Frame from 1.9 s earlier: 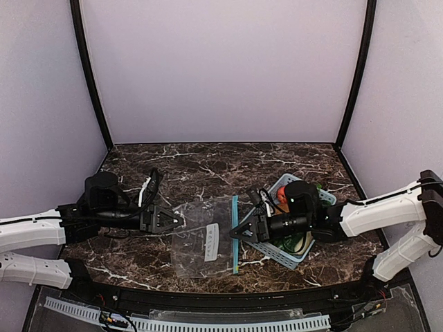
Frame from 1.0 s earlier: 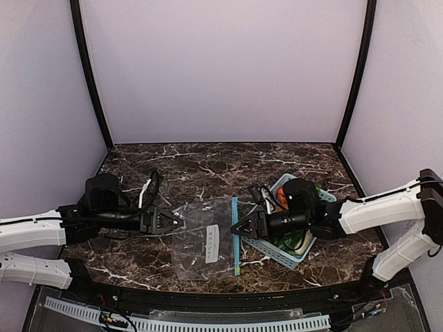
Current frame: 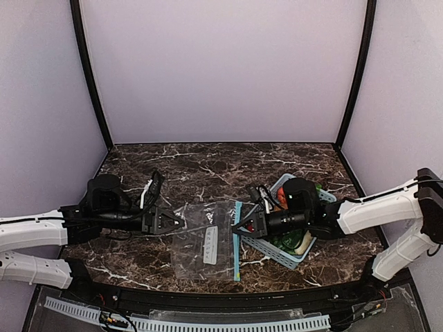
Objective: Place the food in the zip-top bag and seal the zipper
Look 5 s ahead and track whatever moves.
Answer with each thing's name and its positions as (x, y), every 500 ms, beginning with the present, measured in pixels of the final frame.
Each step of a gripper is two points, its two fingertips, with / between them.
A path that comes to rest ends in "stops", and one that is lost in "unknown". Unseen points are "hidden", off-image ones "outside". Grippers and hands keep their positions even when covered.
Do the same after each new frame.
clear zip-top bag with blue zipper: (206, 241) (209, 218) (236, 199) (231, 199) (229, 199) (227, 200) (222, 206) (218, 206) (219, 200) (216, 203) (215, 204)
left gripper: (184, 222)/(184, 224) (185, 196)/(185, 199) (185, 188)/(185, 190) (212, 201)/(211, 205) (225, 204)/(224, 209) (229, 198)/(228, 202) (229, 199)/(228, 203) (223, 198)/(221, 202) (219, 195)/(218, 199) stops
right gripper: (232, 228)/(233, 231) (231, 204)/(231, 207) (234, 186)/(235, 188) (229, 183)/(230, 186) (227, 183)/(228, 186) (226, 184)/(227, 187) (225, 187)/(226, 190) (226, 186)/(226, 189) (241, 173)/(237, 180) (224, 179)/(222, 186) (231, 189)/(229, 196)

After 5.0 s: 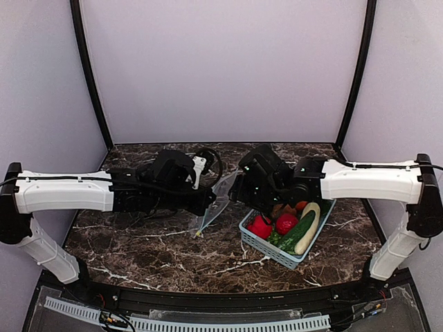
clear zip-top bag with blue zipper: (215, 204) (212, 206) (215, 205) (216, 206) (211, 211) (193, 200) (182, 204) (181, 207) (181, 208) (179, 208) (176, 207)
white radish with green leaves: (310, 221) (310, 221) (310, 221) (310, 221) (310, 221) (310, 221) (310, 221) (310, 221) (310, 221) (312, 217) (315, 209)
left gripper: (216, 196)/(215, 199) (215, 194)/(215, 197) (203, 185)/(203, 188) (199, 188)/(198, 191) (199, 194)/(198, 197) (184, 192)/(184, 195) (176, 200)/(175, 202) (175, 202)/(174, 205) (175, 204)/(174, 206) (173, 202)/(173, 205) (172, 201)/(172, 203)
right gripper: (232, 190)/(229, 197) (228, 195)/(226, 200) (234, 199)/(233, 202) (234, 199)/(233, 202) (220, 186)/(225, 193) (271, 183)/(276, 193) (313, 191)/(316, 203) (316, 195)/(322, 207) (309, 198)/(321, 209) (311, 193)/(321, 204) (316, 184)/(322, 193)

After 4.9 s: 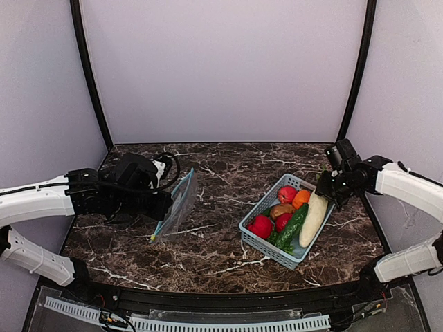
clear zip-top bag with blue zipper: (176, 207) (176, 207) (176, 207) (177, 207) (179, 208) (182, 210) (189, 213) (196, 217) (206, 220) (217, 221) (226, 221)
white radish with green leaves: (315, 212) (314, 196) (314, 179) (306, 195) (302, 206) (299, 203) (290, 197) (281, 191) (250, 181) (234, 157) (228, 145)
green cucumber: (292, 227) (298, 233) (304, 239) stops
orange fruit: (302, 200) (305, 204) (308, 208) (311, 207) stops
left gripper: (172, 201)/(172, 203) (172, 201)/(172, 203) (172, 201)/(172, 203) (174, 201)/(173, 204) (175, 201)/(175, 204) (181, 202)/(180, 205) (192, 205)/(192, 208) (203, 208)/(203, 210) (215, 207)/(215, 210) (222, 205)/(222, 207) (226, 202)/(226, 205)
right gripper: (317, 187)/(323, 196) (313, 171)/(318, 180) (309, 155)/(313, 163) (298, 168)/(300, 179) (290, 182)/(292, 195) (287, 186)/(288, 199) (280, 183)/(279, 194) (273, 179)/(270, 188) (243, 172)/(238, 179) (227, 152)/(222, 155) (221, 142)/(215, 145)

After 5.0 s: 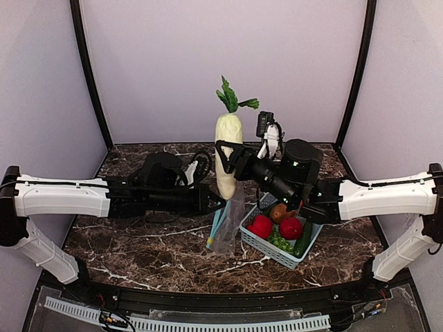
clear zip-top bag with blue zipper: (226, 221) (230, 223) (223, 234) (222, 240) (217, 238) (224, 231) (227, 228) (225, 231) (219, 240) (222, 235) (223, 234)
white radish with green leaves: (228, 145) (226, 147) (232, 173) (234, 198) (237, 207) (235, 217) (233, 222) (229, 224) (219, 230) (225, 227) (226, 227)
left gripper: (226, 202)/(226, 205) (228, 201)/(228, 204) (226, 207)/(226, 209) (223, 205)/(223, 208) (229, 203)/(229, 205) (230, 208)/(230, 210) (231, 211)/(231, 214) (232, 212)/(232, 215) (235, 212)/(235, 215) (228, 214)/(228, 216) (227, 214)/(227, 216)
right gripper: (221, 142)/(215, 145) (219, 144)/(213, 147) (225, 170)/(219, 172) (228, 191)/(222, 195) (236, 194)/(230, 201) (247, 198)/(244, 207) (250, 202)/(248, 209) (238, 205)/(236, 210) (233, 202)/(232, 207) (238, 195)/(237, 200) (241, 210)/(239, 215)

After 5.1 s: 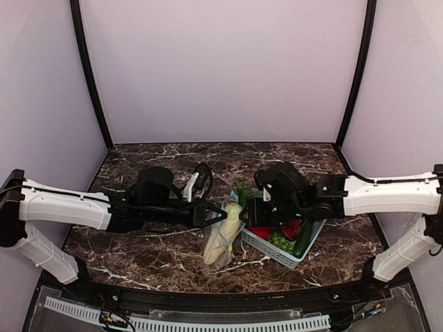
clear zip-top bag with blue zipper: (223, 234) (220, 234) (219, 234) (213, 233) (214, 233) (215, 233) (214, 234) (215, 236) (216, 237) (217, 238) (218, 241)
white radish with green leaves: (226, 228) (222, 225) (218, 223) (213, 223) (215, 222) (215, 222) (216, 224) (219, 228) (219, 229) (220, 231) (222, 234)
left gripper: (227, 214)/(227, 216) (224, 212)/(224, 215) (226, 203)/(226, 208) (220, 205)/(218, 216) (219, 200)/(218, 205) (220, 198)/(219, 202) (217, 206)/(216, 210) (214, 209)/(214, 212) (214, 212)/(213, 215) (216, 213)/(216, 216) (217, 213)/(217, 216)
right gripper: (241, 212)/(239, 217) (237, 211)/(237, 214) (229, 209)/(229, 212) (219, 208)/(219, 211) (220, 208)/(220, 211) (219, 208)/(219, 211) (218, 209)/(218, 212) (220, 210)/(220, 215) (227, 207)/(227, 215) (224, 206)/(223, 214) (219, 207)/(221, 217)

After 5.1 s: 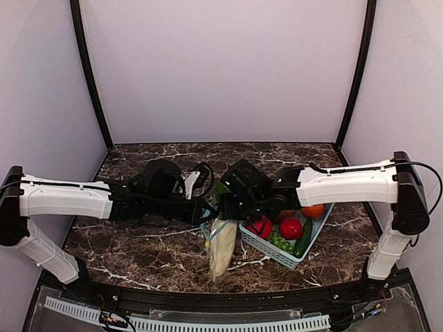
clear zip-top bag with blue zipper: (219, 241) (219, 241) (219, 240) (220, 241) (220, 241) (214, 238) (211, 237) (211, 236) (209, 232) stops
white radish with green leaves: (222, 234) (223, 236) (222, 236) (224, 239) (225, 242) (221, 241) (219, 240) (219, 240) (215, 236) (213, 230) (212, 233)
bunch of green grapes: (280, 241) (280, 241) (279, 241) (277, 240) (274, 240) (272, 240) stops
left gripper: (217, 213)/(217, 216) (217, 213)/(216, 216) (216, 213)/(215, 216) (216, 213)/(215, 216) (215, 214)/(215, 217) (208, 215)/(208, 218) (205, 215)/(204, 218) (205, 215)/(204, 218) (204, 210)/(203, 213) (202, 203)/(201, 206) (199, 210)/(198, 212)
right gripper: (219, 207)/(220, 218) (217, 206)/(219, 214) (218, 207)/(219, 214) (220, 215)/(221, 224) (221, 218)/(224, 227) (219, 209)/(221, 217) (215, 206)/(216, 215) (209, 211)/(210, 219) (207, 209)/(208, 214) (210, 207)/(210, 210) (211, 208)/(211, 212)

